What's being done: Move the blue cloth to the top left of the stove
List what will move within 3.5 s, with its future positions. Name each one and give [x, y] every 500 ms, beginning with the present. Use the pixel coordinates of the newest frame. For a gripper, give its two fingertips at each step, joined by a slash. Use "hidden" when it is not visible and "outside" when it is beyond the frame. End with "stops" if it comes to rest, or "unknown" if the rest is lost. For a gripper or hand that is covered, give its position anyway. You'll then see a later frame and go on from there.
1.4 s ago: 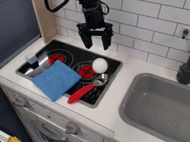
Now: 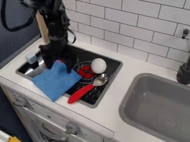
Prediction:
blue cloth: [56, 80] [57, 79] [60, 72] [65, 63] [69, 53] [67, 50] [62, 50] [58, 50]
black robot gripper: [49, 69]/[69, 73] [43, 74]/[62, 78] [49, 68]/[66, 70] [55, 59]/[71, 61] [58, 51]/[74, 52] [55, 47]/[71, 47] [50, 45]/[66, 44] [45, 42]/[61, 41]

